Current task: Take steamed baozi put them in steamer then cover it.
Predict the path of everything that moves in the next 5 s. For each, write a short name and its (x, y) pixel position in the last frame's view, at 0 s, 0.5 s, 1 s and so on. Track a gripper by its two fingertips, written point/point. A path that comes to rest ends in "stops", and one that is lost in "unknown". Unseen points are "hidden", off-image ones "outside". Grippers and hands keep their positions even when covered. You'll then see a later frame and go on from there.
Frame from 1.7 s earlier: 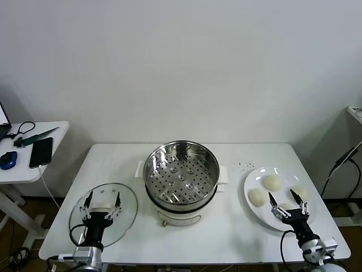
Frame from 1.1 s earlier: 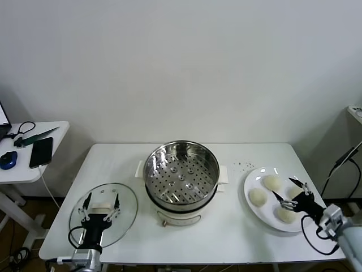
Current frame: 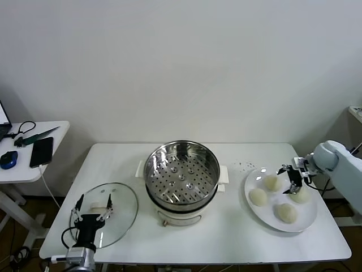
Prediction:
white baozi: (273, 182) (272, 182) (272, 181) (266, 170) (242, 142) (202, 140) (182, 152) (179, 161) stops
robot's left gripper: (83, 195)/(109, 194) (82, 198)/(108, 197) (80, 199)/(106, 198) (80, 202)/(106, 201) (81, 205)/(107, 204) (82, 205)/(108, 204) (81, 207)/(107, 206) (79, 208)/(106, 207) (79, 208)/(105, 207) (81, 207)/(107, 206) (82, 206)/(109, 206)
robot's right gripper: (276, 174)/(282, 193) (271, 175)/(278, 192) (272, 176)/(277, 190) (260, 158)/(268, 172) (223, 130)/(237, 141) (181, 140)/(199, 144) (171, 155)/(189, 157) (170, 160)/(190, 161) (173, 153)/(194, 155) (208, 137)/(224, 153) (249, 165)/(256, 185)

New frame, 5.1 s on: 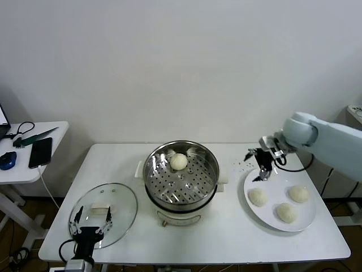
white baozi: (258, 197) (258, 197) (258, 197) (258, 197) (249, 179) (232, 151) (201, 144) (174, 161) (165, 177) (165, 180) (165, 180)
robot's right gripper: (252, 171)/(259, 191) (260, 186)/(265, 205) (258, 188)/(263, 207) (259, 190)/(263, 207) (259, 173)/(262, 189) (233, 136)/(236, 152) (192, 139)/(195, 156) (171, 161)/(175, 178) (166, 172)/(170, 189) (170, 165)/(175, 185) (209, 152)/(216, 173)

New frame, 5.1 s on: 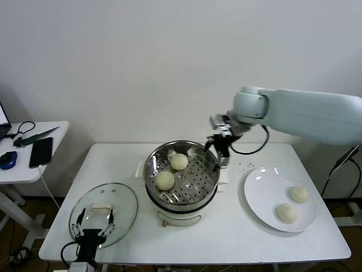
white baozi: (287, 212) (287, 212) (287, 212) (287, 212) (287, 212) (282, 201) (257, 164) (219, 162) (192, 176) (185, 191) (184, 192)
robot's left gripper: (85, 209)/(111, 209) (82, 210)/(109, 210) (82, 211)/(109, 211) (81, 212)/(108, 212) (79, 210)/(106, 210) (80, 209)/(106, 209) (80, 210)/(107, 210) (81, 213)/(108, 213) stops
robot's right gripper: (220, 154)/(227, 175) (261, 177)/(268, 198) (286, 196)/(294, 218) (287, 202)/(296, 223) (285, 205)/(292, 223) (278, 193)/(286, 209) (244, 151)/(259, 163) (199, 152)/(217, 157) (179, 182)/(199, 181) (175, 192)/(196, 191) (174, 185)/(197, 184)

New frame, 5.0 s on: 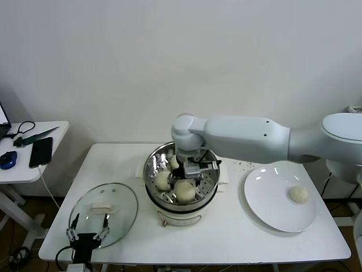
white baozi: (299, 194) (299, 194) (299, 194) (299, 194) (299, 194) (299, 194) (294, 188) (259, 168) (218, 147) (199, 157) (198, 171)
robot's left gripper: (79, 214)/(105, 213) (78, 214)/(105, 214) (78, 212)/(106, 212) (80, 213)/(107, 213) (80, 216)/(107, 216) (81, 216)/(108, 216) (84, 215)/(110, 215) (87, 213)/(114, 214) (91, 207)/(117, 208) stops
robot's right gripper: (174, 185)/(197, 184) (197, 151)/(217, 161) (252, 150)/(262, 169) (288, 175)/(296, 195) (299, 185)/(307, 204) (299, 187)/(306, 205) (294, 182)/(299, 198) (256, 144)/(259, 160) (214, 135)/(217, 151) (201, 153)/(205, 169) (200, 164)/(204, 180)

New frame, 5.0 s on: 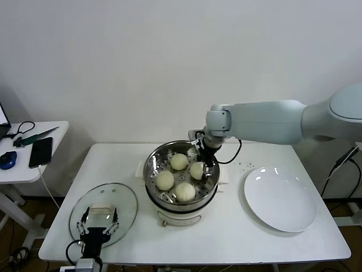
robot's left gripper: (89, 208)/(115, 208) (89, 207)/(115, 208) (86, 209)/(112, 209) (80, 209)/(107, 209) (78, 205)/(106, 207) (77, 197)/(102, 206) (92, 197)/(101, 212) (100, 198)/(105, 213) (99, 193)/(102, 207) (100, 189)/(103, 201) (103, 193)/(104, 197)
robot's right gripper: (200, 164)/(204, 180) (198, 163)/(203, 182) (201, 150)/(205, 170) (202, 130)/(198, 151) (224, 120)/(210, 137) (251, 131)/(233, 142) (267, 158)/(248, 164) (268, 170)/(250, 175) (264, 174)/(246, 180) (262, 176)/(243, 182) (260, 176)/(242, 183)

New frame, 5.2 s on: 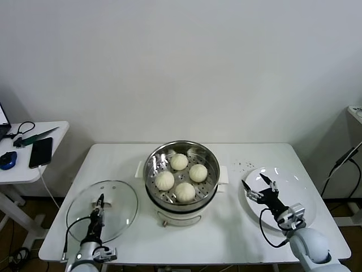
glass lid with white handle: (102, 212) (91, 203) (86, 189) (107, 174) (144, 163) (171, 168) (178, 170) (180, 171) stops
robot's left gripper: (102, 194)/(103, 195) (90, 186)/(91, 187) (79, 168)/(79, 169) (105, 152)/(106, 153) (144, 142)/(144, 144) (173, 145)/(173, 147) (182, 150)/(182, 152) (183, 151)/(183, 152) (183, 152)/(183, 153) (183, 153)/(183, 154) (180, 149)/(181, 157)
robot's right gripper: (259, 176)/(241, 183) (262, 176)/(244, 182) (263, 174)/(245, 181) (261, 173)/(243, 180) (265, 174)/(247, 181) (270, 175)/(252, 182) stops

